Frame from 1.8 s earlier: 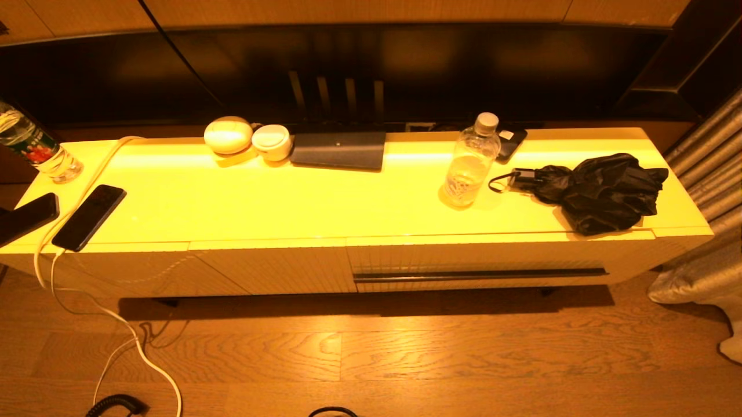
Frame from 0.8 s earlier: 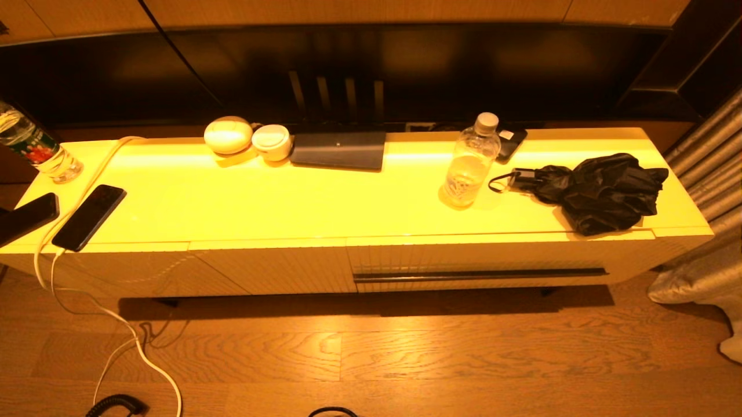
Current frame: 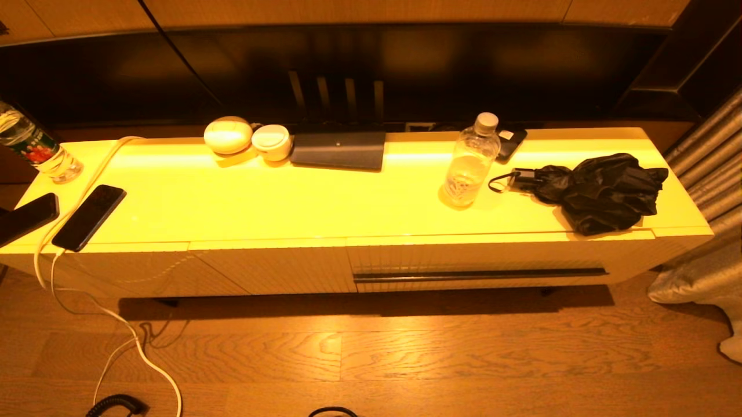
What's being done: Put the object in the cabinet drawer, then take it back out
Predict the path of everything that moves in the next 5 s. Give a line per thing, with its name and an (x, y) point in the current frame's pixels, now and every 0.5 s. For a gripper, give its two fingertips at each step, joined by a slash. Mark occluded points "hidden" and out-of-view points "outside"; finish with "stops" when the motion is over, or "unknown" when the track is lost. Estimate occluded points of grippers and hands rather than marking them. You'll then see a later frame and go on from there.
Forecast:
robot's right gripper: outside outside outside (669, 276)/(669, 274) (583, 335)/(583, 333) (534, 351)/(534, 349) (522, 352)/(522, 350) (523, 359)/(523, 358) (520, 374)/(518, 344) (511, 367)/(510, 318) (507, 340)/(503, 290)

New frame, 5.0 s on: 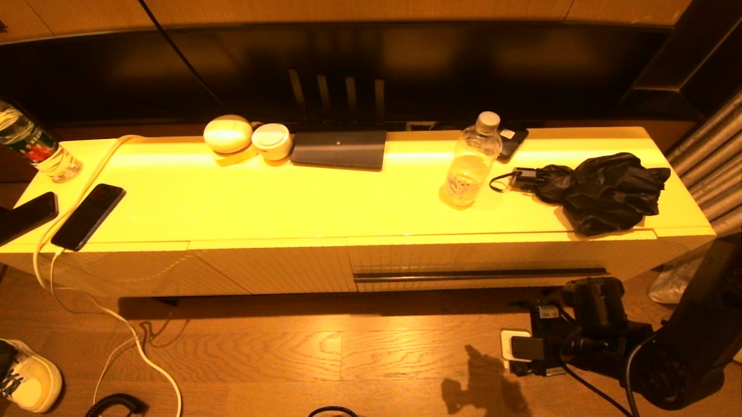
white drawer with dark handle: (492, 262) (492, 262) (492, 262) (492, 262) (492, 262) (492, 262) (493, 265) (497, 275) (499, 281) stops
robot's right gripper: (507, 340)/(503, 290) (504, 330)/(502, 282) (500, 317)/(498, 270) (494, 309)/(492, 263) (490, 301)/(490, 257) (491, 303)/(490, 259) (497, 324)/(494, 277) (508, 357)/(500, 306) (528, 401)/(513, 339) (544, 368)/(537, 317) (618, 321)/(618, 319)

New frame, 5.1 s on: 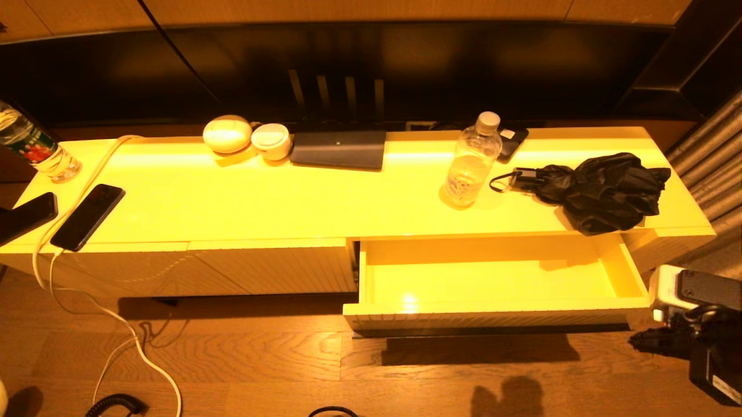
white drawer with dark handle: (500, 283) (500, 283) (500, 283) (500, 283) (500, 283) (501, 288) (506, 301) (509, 311) stops
robot's right gripper: (633, 328)/(634, 326) (581, 301)/(582, 301) (521, 264)/(522, 264) (498, 256)/(499, 256) (498, 279)/(499, 279) (511, 309)/(512, 308) (524, 346)/(525, 346) (527, 351)/(528, 351) (571, 290)/(572, 289) (614, 217)/(614, 216) (573, 176)/(573, 175)

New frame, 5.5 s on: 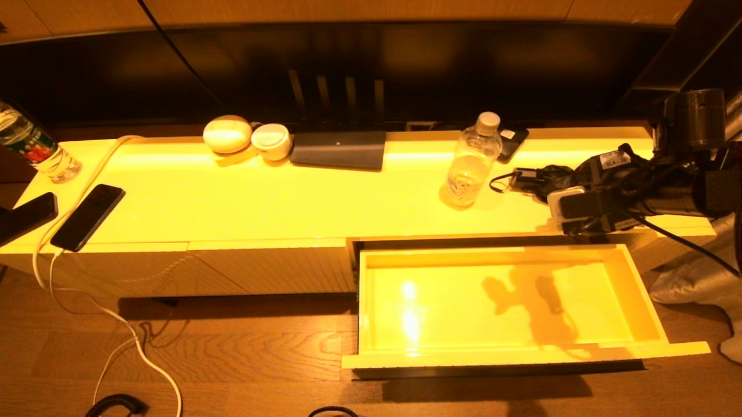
black folded umbrella: (595, 192) (595, 192) (595, 192) (595, 192) (595, 192) (594, 192) (593, 191) (594, 189) (610, 192) (647, 206) (684, 229)
robot's right gripper: (571, 177)/(571, 176) (572, 175)/(571, 173) (574, 192)/(570, 160) (567, 188)/(568, 143) (561, 196)/(568, 149) (553, 185)/(565, 138) (548, 181)/(561, 137) (552, 169)/(558, 149) (564, 169)/(570, 148) (612, 182)/(617, 159) (674, 196)/(680, 168)

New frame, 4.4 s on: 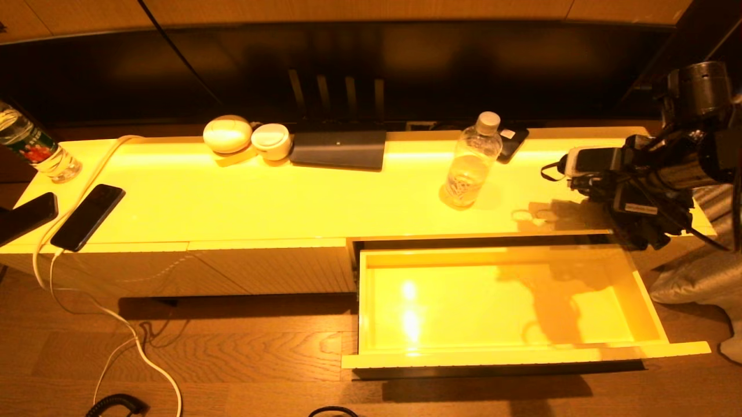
black folded umbrella: (640, 202) (676, 224) (683, 267) (652, 285) (630, 275) (627, 280) (603, 292) (589, 296) (576, 299) (565, 302) (565, 302)
robot's right gripper: (601, 180)/(606, 158) (663, 190)/(668, 163) (687, 232)/(694, 203) (648, 260)/(655, 233) (617, 248)/(622, 225) (613, 257)/(614, 236) (589, 275)/(589, 252) (567, 288)/(569, 243) (571, 250)/(594, 198) (548, 226)/(597, 194) (493, 183)/(546, 166)

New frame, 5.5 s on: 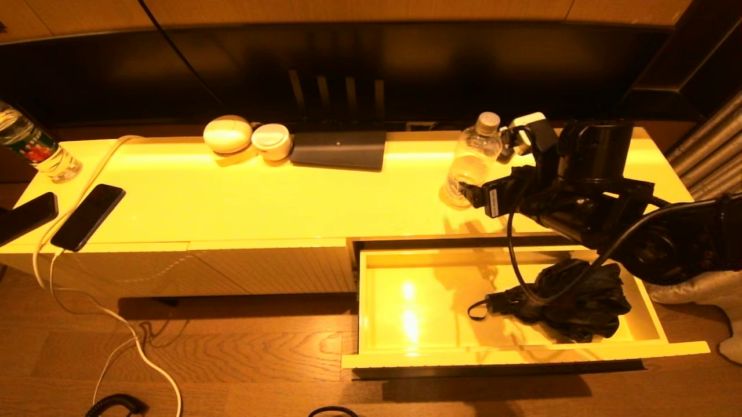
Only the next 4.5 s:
clear bottle with white cap: (471, 162) (472, 158) (472, 156) (470, 155) (468, 154) (467, 154) (471, 157) (495, 182) (527, 243) (539, 296)
robot's right gripper: (456, 170)/(508, 156) (448, 149)/(501, 138) (440, 141)/(491, 132) (440, 119)/(495, 109) (442, 118)/(498, 106) (453, 109)/(493, 102) (453, 113)/(488, 107) (460, 141)/(494, 123) (475, 205)/(500, 174) (476, 263)/(493, 227)

